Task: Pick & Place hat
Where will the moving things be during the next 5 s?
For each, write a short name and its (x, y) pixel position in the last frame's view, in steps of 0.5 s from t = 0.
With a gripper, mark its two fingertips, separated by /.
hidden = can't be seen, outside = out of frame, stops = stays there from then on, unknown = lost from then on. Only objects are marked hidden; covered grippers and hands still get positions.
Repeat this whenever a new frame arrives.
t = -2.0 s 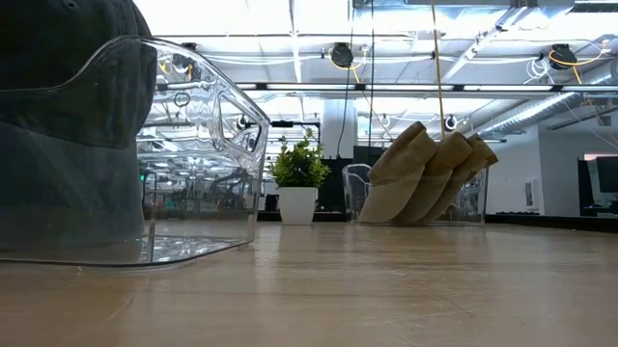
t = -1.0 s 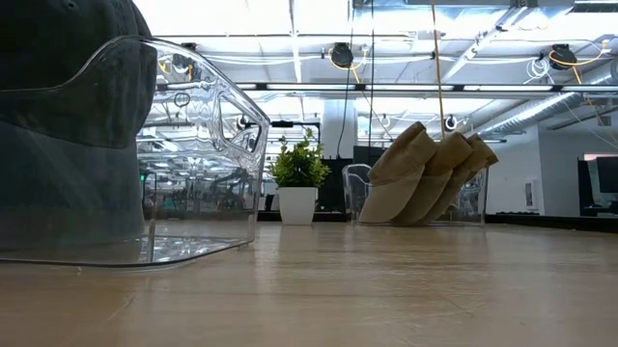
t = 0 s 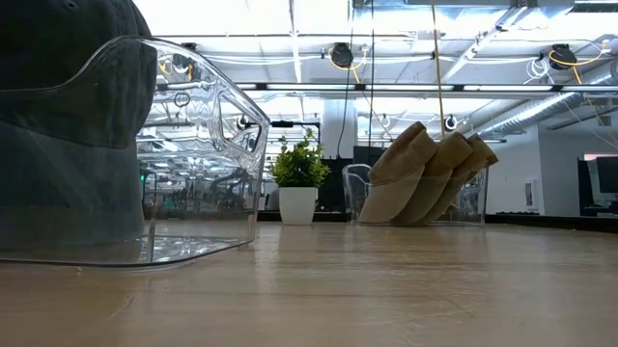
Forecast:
dark gray baseball cap: hidden hidden hidden hidden hidden hidden hidden (309, 4) (316, 9) (272, 16) (204, 25)

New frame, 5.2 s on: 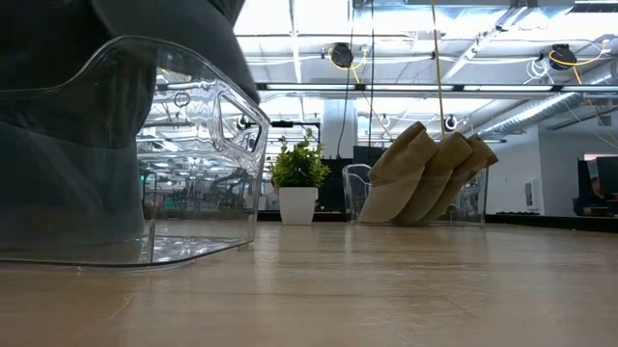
dark gray baseball cap: (179, 29) (174, 34) (160, 60) (146, 85) (134, 108) (128, 114) stops

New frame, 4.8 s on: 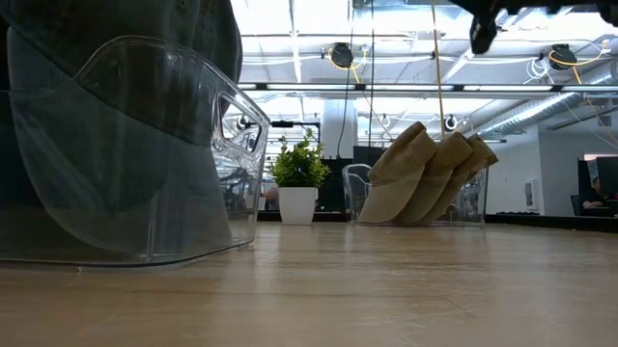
black robot gripper: outside (460, 0)/(463, 1) (493, 21)/(495, 25) (498, 19)/(500, 23) (487, 59)/(488, 63) (475, 99)/(476, 103) (473, 112)/(474, 115) stops

